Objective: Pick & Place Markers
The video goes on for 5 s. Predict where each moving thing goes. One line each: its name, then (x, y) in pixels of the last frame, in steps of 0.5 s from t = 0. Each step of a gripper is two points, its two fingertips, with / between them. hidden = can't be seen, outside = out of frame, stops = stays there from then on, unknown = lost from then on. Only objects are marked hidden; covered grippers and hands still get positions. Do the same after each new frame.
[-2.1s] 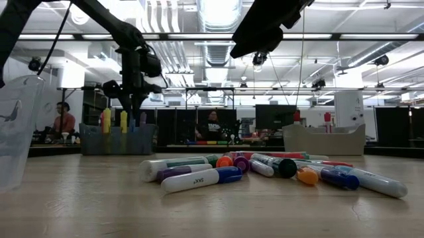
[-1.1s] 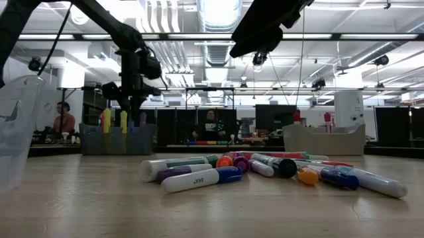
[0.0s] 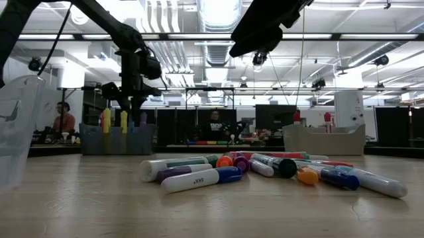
robot's left gripper: (127, 119)/(132, 118) (125, 119)/(133, 118) (128, 111)/(135, 111) (132, 91)/(139, 90) (124, 85)/(132, 84) (137, 66)/(143, 62) (174, 34)/(177, 27) (202, 22)/(202, 12) outside outside (181, 1)/outside
robot's right gripper: (234, 41)/(232, 55) (234, 41)/(232, 55) (234, 40)/(232, 55) (234, 40)/(232, 56) (234, 40)/(232, 56) (231, 37)/(230, 53) (245, 53)/(243, 66) (270, 83)/(268, 91) (280, 114)/(278, 116) (273, 123)/(273, 124) (282, 162)/(280, 157)

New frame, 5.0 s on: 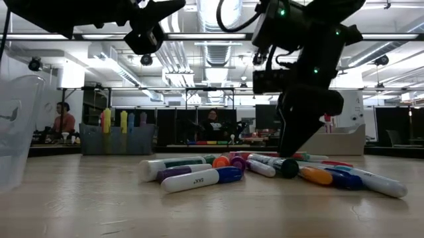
red highlighter: (268, 157) (266, 157) (265, 154) (263, 129) (259, 73) (258, 33) (262, 22) (264, 19) (261, 21) (253, 30) (247, 31)
robot's left gripper: (181, 1)/outside (180, 1)/outside (181, 1)/outside (180, 3)/outside (184, 29)/(182, 12) (186, 34)/(184, 14) (207, 29)/(205, 5) (219, 24)/outside (221, 13)/outside (214, 29)/(216, 3) (207, 44)/(209, 19)
robot's right gripper: (282, 162)/(280, 157) (284, 164)/(281, 160) (281, 162)/(280, 161) (282, 131)/(280, 130) (286, 70)/(283, 73) (285, 29)/(281, 34) (291, 25)/(285, 30) (294, 23)/(287, 28) (289, 24)/(282, 28) (281, 36)/(274, 39) (275, 35)/(269, 38)

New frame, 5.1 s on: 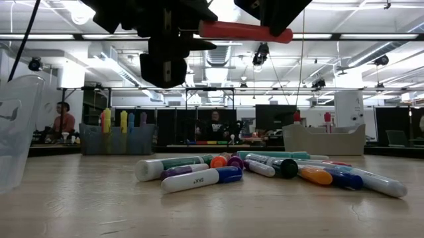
robot's left gripper: (208, 44)/(210, 19) (210, 43)/(212, 19) (210, 39)/(211, 25) (223, 43)/(224, 32) (221, 8)/outside outside outside outside outside outside outside
robot's right gripper: (275, 35)/(269, 38) (266, 34)/(261, 37) (274, 27)/(265, 32) outside outside outside outside outside outside outside outside

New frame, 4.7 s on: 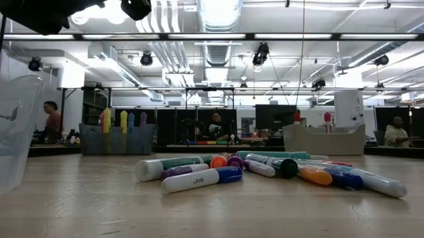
red highlighter: hidden hidden hidden hidden (187, 1) (199, 20) (209, 18) (216, 20) (220, 24) (220, 26) (221, 27)
robot's left gripper: outside outside outside outside (168, 24)/(163, 2) (149, 15)/outside (157, 8)/outside (179, 12)/outside (191, 12)/outside (194, 20)/outside (196, 15)/outside
robot's right gripper: outside outside outside outside outside/(182, 2) (202, 33)/(203, 38) (212, 27)/(212, 33) (221, 23)/(219, 31) (224, 30)/(223, 37) stops

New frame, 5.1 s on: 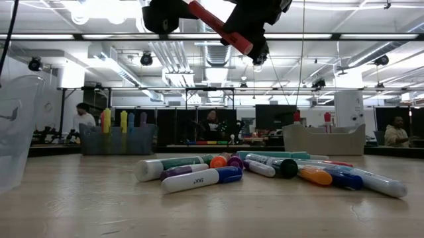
red highlighter: (221, 28) (221, 28) (221, 28) (215, 30) (194, 43) (165, 66) (145, 84) (137, 94) (134, 100) (137, 101) (138, 107)
robot's left gripper: (196, 15)/outside (195, 15)/(196, 2) (195, 13)/(195, 3) (194, 13)/(195, 4) (172, 18)/(172, 10) (149, 48)/(151, 44) (137, 67)/(141, 65) (131, 73)/(135, 72) (131, 82)/(135, 80) (134, 83)/(138, 83) (134, 89)/(138, 89)
robot's right gripper: (225, 32)/(224, 40) (225, 32)/(224, 40) (225, 32)/(224, 40) (225, 31)/(223, 43) (229, 27)/(225, 51) (225, 15)/(219, 41) outside outside outside outside outside

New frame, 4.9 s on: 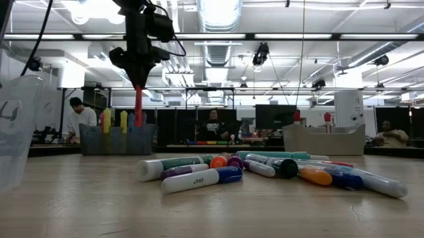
red highlighter: (138, 106) (137, 115) (138, 123) (141, 126) (142, 127) (141, 129) stops
robot's left gripper: (136, 88)/(140, 88) (134, 96)/(138, 96) (136, 105)/(140, 105) (139, 109)/(143, 108) (138, 109)/(142, 109) (136, 113)/(140, 112) (136, 114)/(140, 113) (135, 114)/(140, 113) (133, 114)/(140, 113) (135, 101)/(142, 101) (135, 83)/(141, 81)

